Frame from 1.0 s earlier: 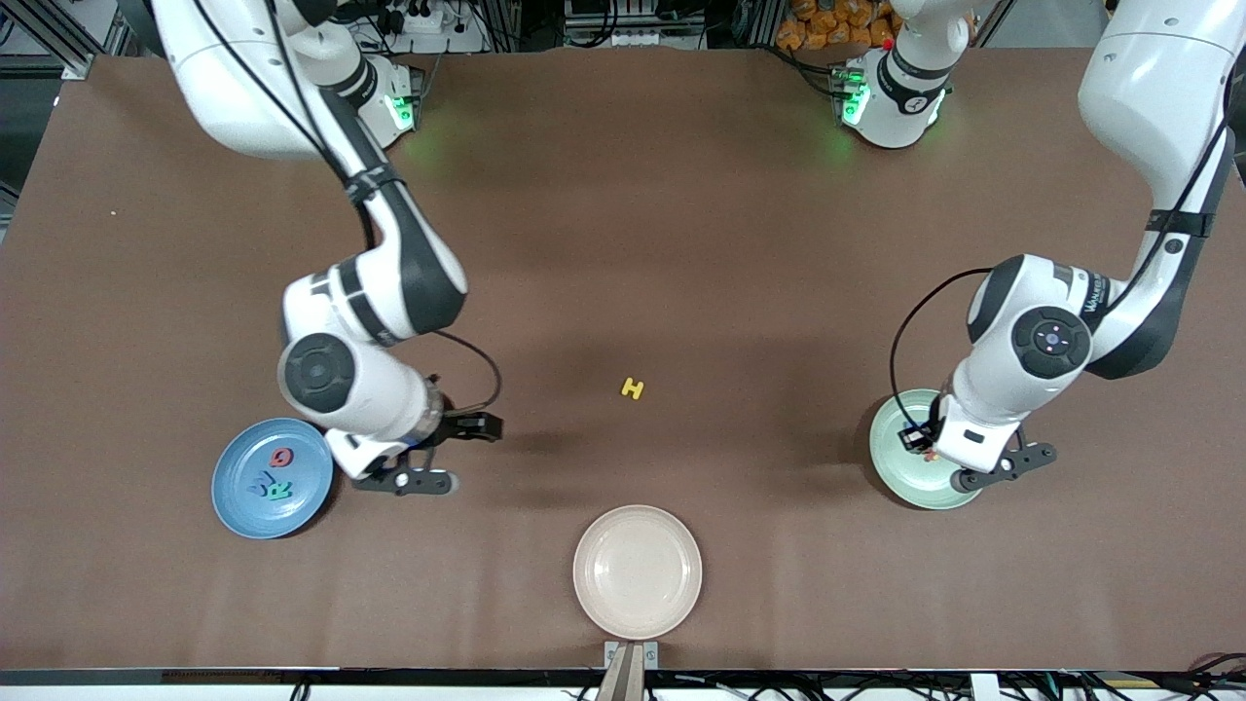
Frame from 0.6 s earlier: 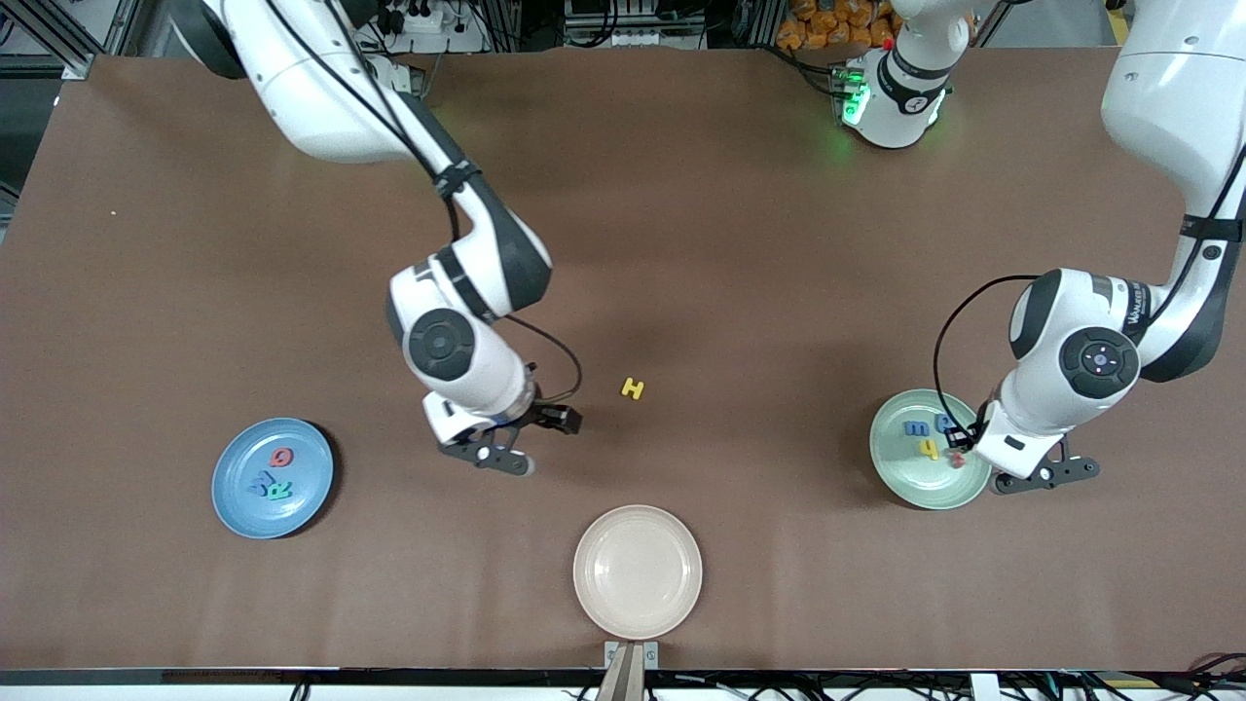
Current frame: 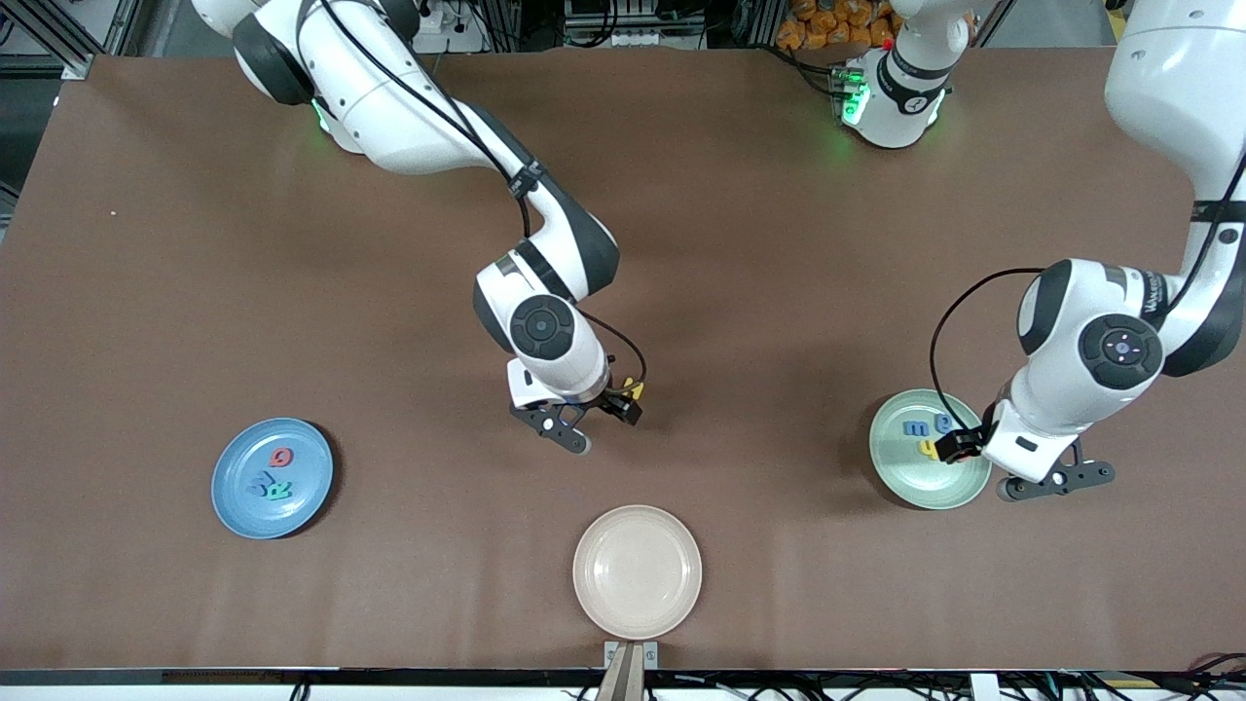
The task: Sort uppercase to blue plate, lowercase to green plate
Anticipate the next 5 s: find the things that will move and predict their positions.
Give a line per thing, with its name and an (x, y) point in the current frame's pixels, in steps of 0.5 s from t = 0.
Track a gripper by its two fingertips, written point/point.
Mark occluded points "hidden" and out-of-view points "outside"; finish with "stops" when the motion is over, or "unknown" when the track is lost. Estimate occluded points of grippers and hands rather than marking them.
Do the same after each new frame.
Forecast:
robot's left gripper: (951, 459)/(1010, 446) (995, 431)/(1063, 415) (1042, 401)/(1118, 385) (1072, 389)/(1149, 369) (1076, 378)/(1155, 359) (1071, 374)/(1150, 356) (1066, 374)/(1145, 355) (1066, 374)/(1145, 355) (1064, 374)/(1143, 356) stops
robot's right gripper: (579, 388)/(624, 415) (594, 379)/(638, 403) (599, 375)/(645, 394) (605, 383)/(651, 399) (606, 383)/(652, 399) (608, 378)/(654, 393) (619, 385)/(643, 393) (612, 392)/(629, 398) (509, 429)/(528, 432) (381, 465)/(402, 463) (277, 484)/(298, 477)

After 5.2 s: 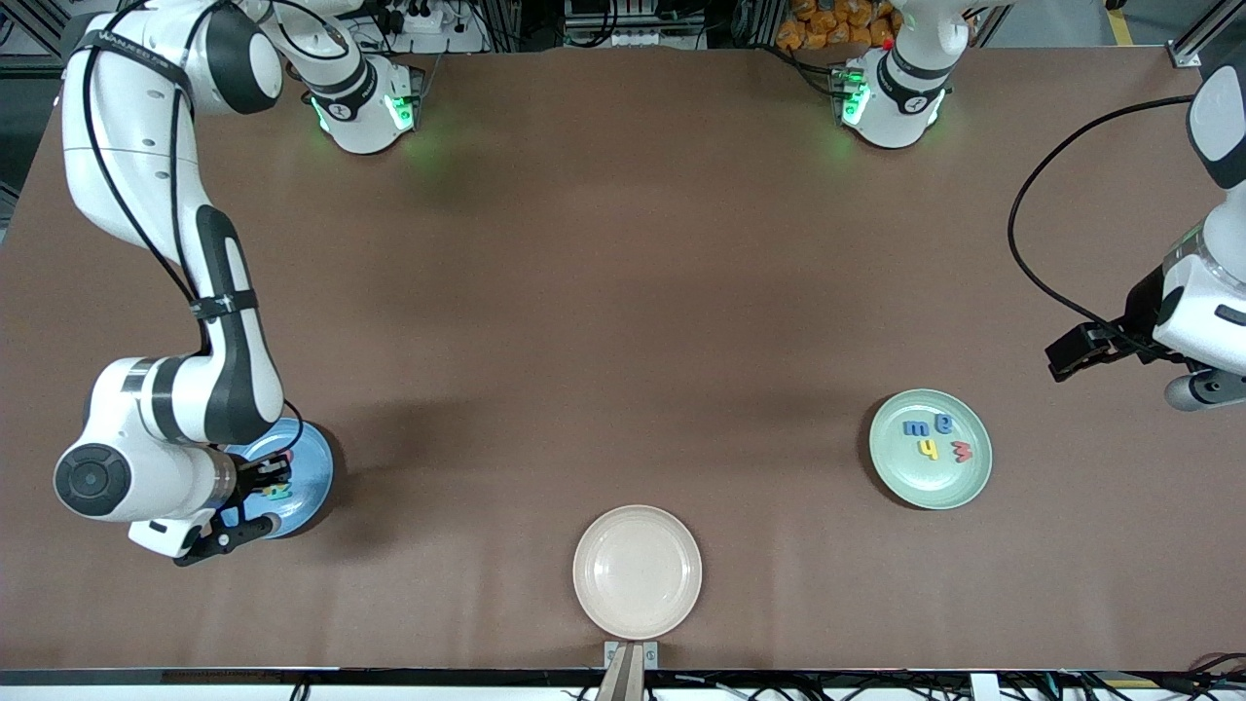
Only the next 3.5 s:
robot's left gripper: (1058, 376)/(1136, 358) (1053, 375)/(1130, 357) (1053, 374)/(1131, 357) (1059, 371)/(1137, 353) (1045, 349)/(1121, 332) (1022, 322)/(1100, 309) (1027, 301)/(1108, 291) (1029, 288)/(1111, 278)
robot's right gripper: (262, 485)/(282, 478) (241, 483)/(292, 460) (243, 461)/(296, 439) (247, 387)/(302, 370) (187, 366)/(253, 354) (75, 309)/(158, 304) (44, 253)/(129, 252) (41, 252)/(126, 252)

